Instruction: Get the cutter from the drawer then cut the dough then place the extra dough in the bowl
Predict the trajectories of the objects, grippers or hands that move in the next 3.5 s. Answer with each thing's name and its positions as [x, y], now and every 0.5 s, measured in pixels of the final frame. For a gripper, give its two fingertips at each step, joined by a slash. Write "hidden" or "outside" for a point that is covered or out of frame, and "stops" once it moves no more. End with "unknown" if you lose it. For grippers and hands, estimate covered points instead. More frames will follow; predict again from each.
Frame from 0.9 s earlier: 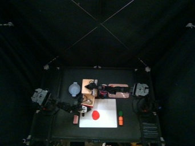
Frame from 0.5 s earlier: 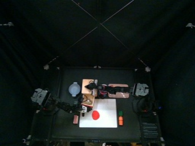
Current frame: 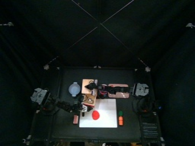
round metal dough cutter: [90, 101] [90, 101] [90, 101] [90, 101] [90, 101] [97, 98] [109, 106] [110, 108]
left gripper: [93, 108]/[92, 109] [88, 101]/[87, 104] [84, 96]/[83, 100] [84, 95]/[83, 99] [84, 94]/[83, 98] [80, 91]/[80, 94] [84, 85]/[85, 88] [91, 74]/[92, 77]
right gripper: [85, 86]/[85, 87] [87, 93]/[87, 95] [89, 98]/[89, 101] [89, 99]/[89, 101] [89, 99]/[89, 100] [96, 97]/[96, 98] [107, 105]/[107, 106] [108, 106]/[108, 108]

